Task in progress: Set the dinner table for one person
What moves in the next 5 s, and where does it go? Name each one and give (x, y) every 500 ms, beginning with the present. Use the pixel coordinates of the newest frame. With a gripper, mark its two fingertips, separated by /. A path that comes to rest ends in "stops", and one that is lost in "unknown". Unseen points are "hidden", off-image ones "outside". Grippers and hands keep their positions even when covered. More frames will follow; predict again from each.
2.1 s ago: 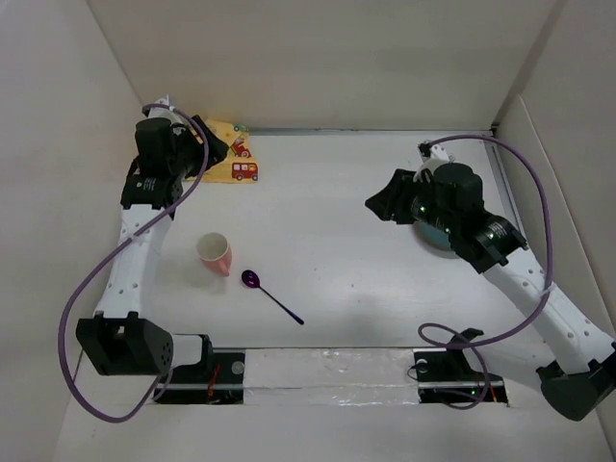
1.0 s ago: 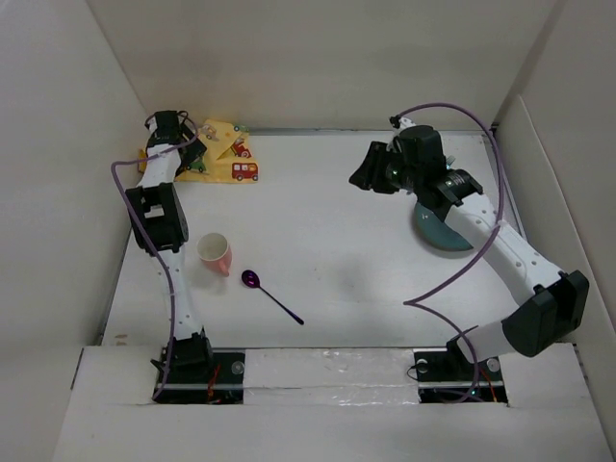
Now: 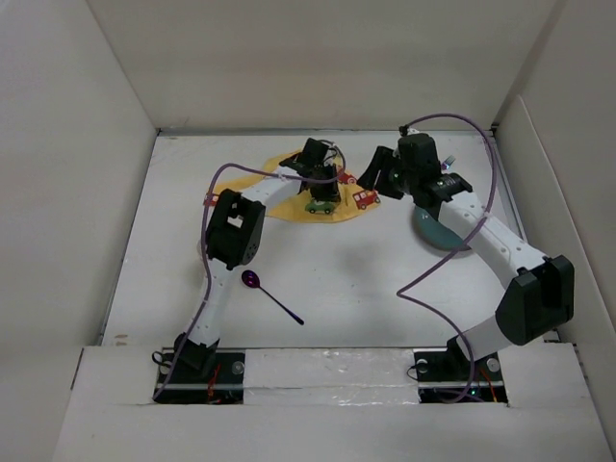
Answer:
yellow car-print placemat: (302, 189) (302, 189) (302, 189) (302, 189) (302, 189) (301, 188) (300, 187) (300, 187) (303, 186) (312, 186) (316, 190)
robot's left gripper: (335, 198)/(339, 198) (257, 161)/(271, 154) (206, 203)/(221, 188) (198, 214)/(212, 200) (206, 199)/(212, 194) (212, 197)/(214, 196) (200, 212)/(213, 204) (211, 204)/(214, 202) (209, 195)/(211, 194) (206, 176)/(219, 170) (230, 206)/(245, 201)
robot's right gripper: (359, 181)/(374, 186) (374, 205)/(386, 212) (376, 202)/(385, 207) (379, 205)/(379, 205) (376, 205)/(376, 205) (372, 192)/(372, 192) (369, 185)/(369, 185) (367, 188)/(367, 188) (368, 177)/(368, 177) (377, 153)/(377, 153) (375, 174)/(375, 174)

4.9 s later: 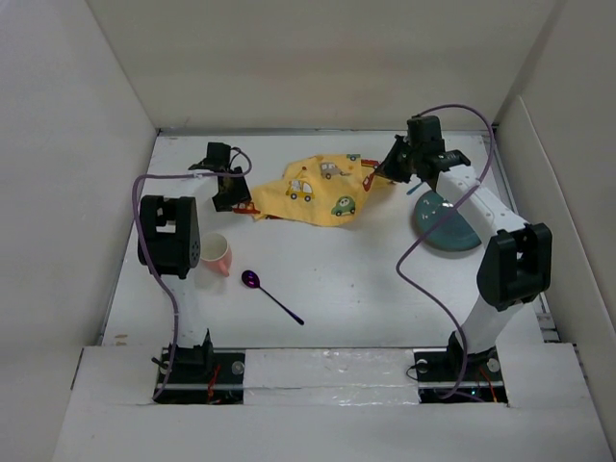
yellow car-print placemat: (316, 190) (316, 190) (321, 187) (344, 178) (365, 163) (373, 171) (378, 174) (381, 178) (383, 181) (349, 168) (317, 120)
robot's left gripper: (231, 208)/(247, 203) (232, 205)/(235, 204) (233, 204)/(235, 203) (219, 130)/(221, 129) (209, 55)/(211, 53) (303, 195)/(321, 189) (303, 214)/(322, 209) (304, 216)/(321, 214) (310, 215)/(313, 215) (273, 133)/(275, 132) (215, 104)/(217, 102)
robot's right gripper: (375, 172)/(375, 172) (377, 174)/(377, 174) (375, 174)/(375, 174) (399, 130)/(399, 130) (396, 47)/(396, 47) (391, 93)/(391, 93) (398, 105)/(398, 105) (403, 105)/(403, 105) (408, 108)/(408, 108) (412, 82)/(412, 82) (406, 78)/(406, 78)

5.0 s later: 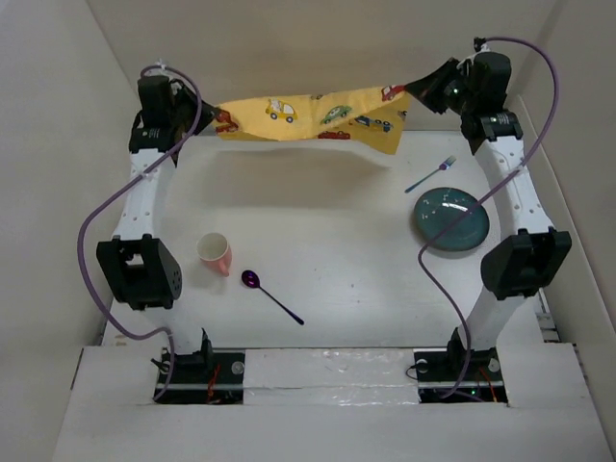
yellow car-print placemat: (316, 117) (314, 183) (311, 198) (312, 203) stops
dark teal plate: (450, 219) (450, 219) (450, 219) (450, 219) (450, 219) (450, 219) (450, 219) (450, 219) (450, 214) (466, 201) (325, 173)
robot's left gripper: (216, 112)/(218, 110) (231, 210)/(233, 208) (223, 237)/(225, 236) (217, 242)/(227, 237) (205, 181)/(215, 176) (227, 173)/(229, 172) (245, 208)/(247, 207) (243, 208)/(250, 207) (241, 207)/(249, 207) (248, 204)/(255, 203) (250, 187)/(257, 186)
robot's right gripper: (405, 86)/(405, 86) (391, 197)/(391, 197) (398, 231)/(398, 231) (403, 239)/(403, 239) (406, 208)/(409, 210) (387, 192)/(387, 192) (461, 223)/(467, 244) (463, 233)/(467, 253) (461, 239)/(462, 243) (479, 208)/(479, 209) (351, 181)/(351, 182)

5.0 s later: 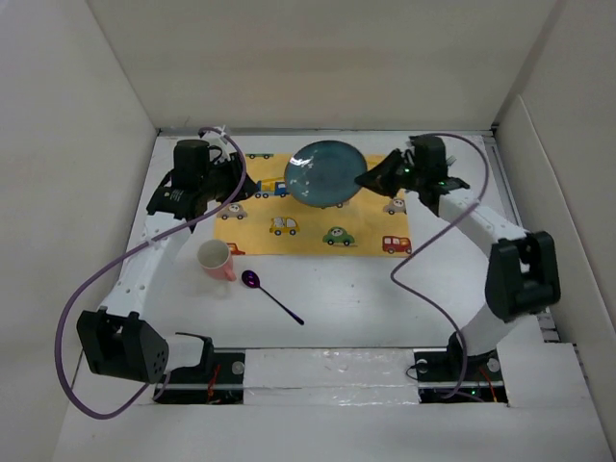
dark teal plate: (325, 173) (305, 191) (303, 201) stops
pink mug: (216, 260) (216, 260) (216, 260) (216, 260) (216, 260) (216, 260) (208, 259) (254, 174) (381, 134) (384, 147) (384, 151)
robot's left gripper: (250, 188)/(257, 187) (249, 186)/(256, 185) (249, 185)/(257, 184) (249, 181)/(252, 180) (227, 147)/(230, 147) (184, 158)/(187, 157) (186, 176)/(189, 175) (183, 175)/(186, 174) (208, 175)/(211, 174) (231, 177)/(234, 176) (240, 184)/(243, 184)
robot's right gripper: (357, 179)/(357, 180) (330, 194)/(330, 195) (325, 203)/(329, 209) (339, 188)/(339, 188) (240, 261)/(257, 253) (219, 276)/(237, 264) (217, 271)/(220, 269) (254, 195)/(257, 194) (381, 144)/(383, 145) (382, 151)/(385, 152) (380, 157)/(385, 158)

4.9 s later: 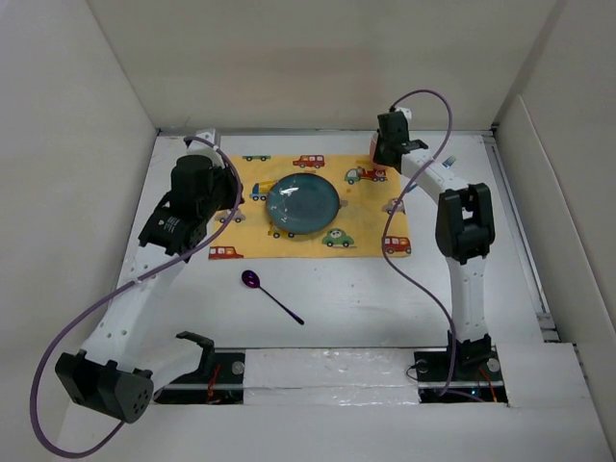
purple spoon: (270, 295) (270, 295) (270, 295) (270, 295) (274, 285) (284, 252) (315, 216) (350, 187) (355, 199) stops
robot's left gripper: (239, 184)/(242, 184) (244, 178)/(250, 178) (249, 180)/(252, 179) (226, 190)/(232, 188) (211, 177)/(221, 173) (202, 158)/(212, 153) (213, 163)/(223, 159) (223, 167)/(231, 165) (224, 167)/(231, 165) (225, 169)/(233, 166) (227, 171)/(236, 169)
robot's right gripper: (381, 157)/(384, 158) (380, 142)/(399, 146) (329, 206)/(329, 206) (271, 289)/(281, 281) (266, 297)/(273, 292) (275, 289)/(275, 289) (336, 182)/(336, 182) (352, 183)/(352, 183) (356, 194)/(356, 194) (366, 175)/(366, 175) (435, 153)/(443, 159)

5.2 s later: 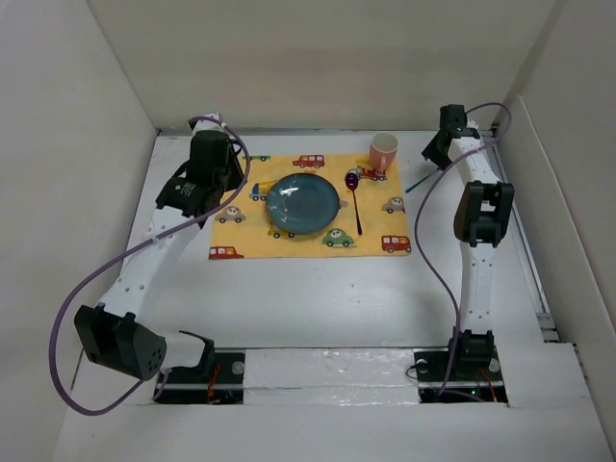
iridescent fork: (431, 174) (432, 174) (430, 169) (417, 156) (275, 185) (250, 203) (251, 212) (250, 202) (254, 199) stops
robot's left gripper: (231, 173)/(239, 171) (231, 174)/(240, 172) (231, 175)/(239, 173) (228, 171)/(237, 169) (246, 194)/(255, 190) (244, 207)/(253, 204) (245, 214)/(254, 211) (244, 218)/(253, 215) (242, 219)/(251, 216) (231, 194)/(236, 192) (254, 201)/(258, 200)
robot's right gripper: (430, 160)/(440, 167) (434, 170)/(441, 175) (438, 177)/(438, 177) (418, 142)/(418, 142) (274, 180)/(274, 180) (250, 197)/(250, 197) (252, 206)/(252, 206) (250, 194)/(250, 194) (246, 186)/(256, 188) (266, 152)/(266, 152) (350, 195)/(353, 195)

